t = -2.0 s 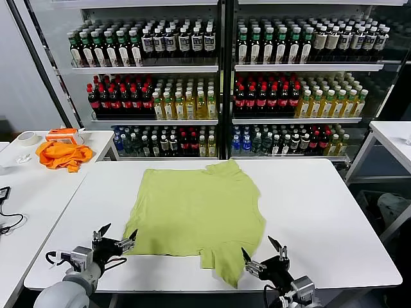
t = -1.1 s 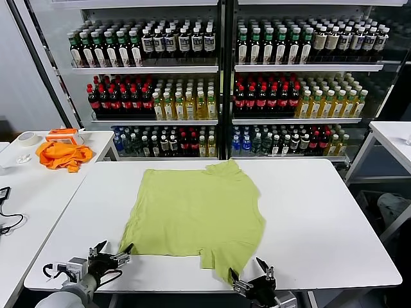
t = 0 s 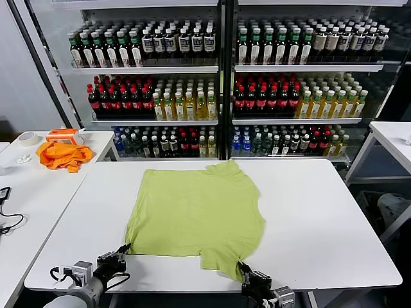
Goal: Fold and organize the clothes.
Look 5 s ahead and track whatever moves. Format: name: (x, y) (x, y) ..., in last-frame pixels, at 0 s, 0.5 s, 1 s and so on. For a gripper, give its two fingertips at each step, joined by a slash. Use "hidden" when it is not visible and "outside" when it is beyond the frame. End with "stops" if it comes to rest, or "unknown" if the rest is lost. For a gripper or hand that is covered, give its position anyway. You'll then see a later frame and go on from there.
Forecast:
light green T-shirt: (198, 214) (199, 216) (200, 219) (199, 220) (199, 220) (199, 220) (199, 220) (201, 223) (203, 223) (202, 216) (202, 211)
robot's left gripper: (128, 247)/(129, 247) (129, 245)/(131, 246) (129, 251)/(131, 251) (126, 248)/(127, 248) (126, 248)/(127, 248) (127, 248)/(129, 248) (126, 246)/(127, 247) (125, 250)/(126, 250) (123, 248)/(125, 249) (131, 223)/(133, 223) (139, 210)/(140, 210)
robot's right gripper: (244, 263)/(242, 264) (257, 259)/(256, 259) (263, 265)/(261, 265) (265, 259)/(250, 264) (257, 259)/(236, 266) (249, 263)/(242, 265) (249, 258)/(247, 259) (258, 259)/(256, 260) (259, 254)/(257, 255) (257, 230)/(256, 230) (255, 224)/(253, 224)

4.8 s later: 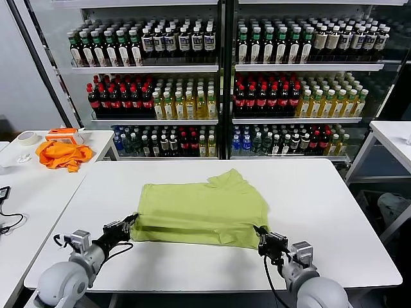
light green T-shirt: (202, 212) (203, 210) (203, 210) (203, 210) (202, 211) (201, 214) (205, 224) (209, 232) stops
robot's left gripper: (136, 213)/(137, 213) (141, 206)/(142, 207) (127, 204)/(140, 206) (128, 215)/(150, 219) (135, 228)/(145, 230) (139, 234)/(140, 235) (142, 241)/(143, 241) (140, 246)/(142, 247) (135, 235)/(149, 239) (134, 211)/(157, 216) (132, 200)/(153, 204)
robot's right gripper: (256, 225)/(254, 225) (255, 223)/(252, 224) (267, 220)/(250, 223) (273, 230)/(251, 235) (266, 234)/(257, 236) (265, 239)/(264, 239) (273, 254)/(271, 255) (279, 266)/(277, 267) (290, 244)/(276, 248) (283, 201)/(258, 206) (261, 184)/(239, 187)

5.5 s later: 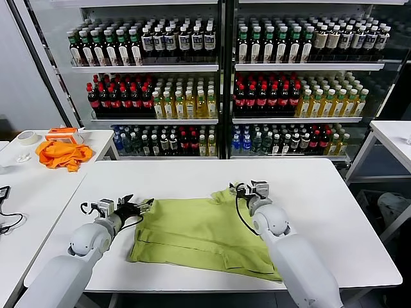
light green T-shirt: (208, 234) (207, 234) (207, 234) (206, 234) (206, 238) (205, 242) (205, 243) (206, 245) stops
robot's left gripper: (133, 196)/(152, 199) (137, 199)/(154, 202) (145, 199)/(151, 200) (147, 197)/(148, 198) (148, 204)/(149, 204) (149, 212)/(150, 212) (149, 216)/(150, 216) (144, 218)/(145, 218) (141, 221)/(142, 222) (140, 219)/(149, 221) (131, 227)/(154, 228)
robot's right gripper: (250, 183)/(229, 185) (244, 186)/(229, 187) (238, 186)/(234, 186) (243, 186)/(242, 186) (252, 199)/(250, 199) (253, 213)/(252, 213) (256, 221)/(254, 221) (254, 226)/(252, 226) (254, 229)/(253, 229) (265, 224)/(253, 228) (282, 222)/(255, 228)

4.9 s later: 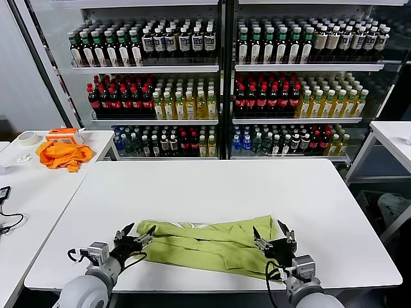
light green T-shirt: (207, 246) (208, 246) (208, 246) (170, 241) (131, 236) (144, 236) (160, 237) stops
robot's left gripper: (133, 225)/(154, 227) (135, 232)/(154, 231) (144, 235)/(149, 235) (122, 227)/(123, 227) (63, 214)/(65, 214) (121, 213)/(122, 213) (161, 215)/(162, 216) (177, 216)/(180, 217) (171, 206)/(187, 210) (122, 216)/(146, 218) (118, 229)/(142, 230)

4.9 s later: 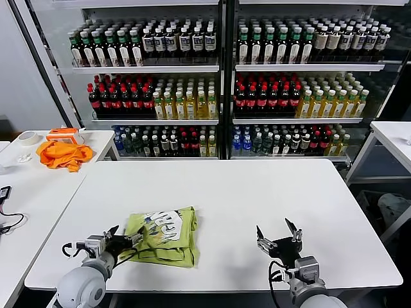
light green T-shirt: (161, 237) (161, 237) (157, 234) (98, 217) (126, 225) (150, 229) (175, 233) (185, 235) (185, 235) (186, 234) (197, 231)
robot's left gripper: (118, 227)/(142, 227) (126, 234)/(141, 234) (129, 229)/(131, 229) (79, 199)/(81, 199) (138, 219)/(140, 220) (176, 215)/(177, 215) (183, 199)/(195, 201) (131, 184)/(158, 189) (118, 185)/(145, 190) (115, 189)/(142, 193) (115, 188)/(142, 192)
robot's right gripper: (286, 220)/(259, 226) (285, 221)/(258, 228) (286, 221)/(258, 227) (284, 217)/(257, 224) (285, 217)/(258, 224) (283, 218)/(256, 225) (282, 220)/(255, 228) (252, 227)/(227, 233) (228, 243)/(208, 246) (218, 246)/(212, 247) (231, 227)/(230, 227)

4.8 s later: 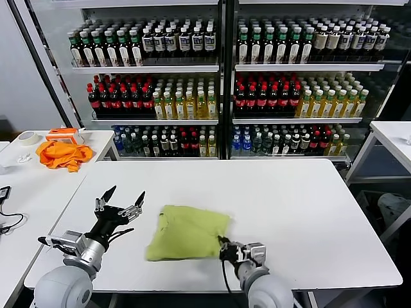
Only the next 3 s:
light green T-shirt: (188, 234) (210, 228) (218, 228) stops
robot's left gripper: (115, 188)/(142, 192) (116, 188)/(143, 193) (118, 185)/(146, 191) (117, 179)/(145, 186) (122, 172)/(150, 181) stops
robot's right gripper: (221, 238)/(219, 238) (244, 220)/(242, 220) (263, 210)/(253, 212) (305, 188)/(278, 192) (323, 188)/(294, 192) (323, 186)/(295, 190) (317, 183)/(289, 190)

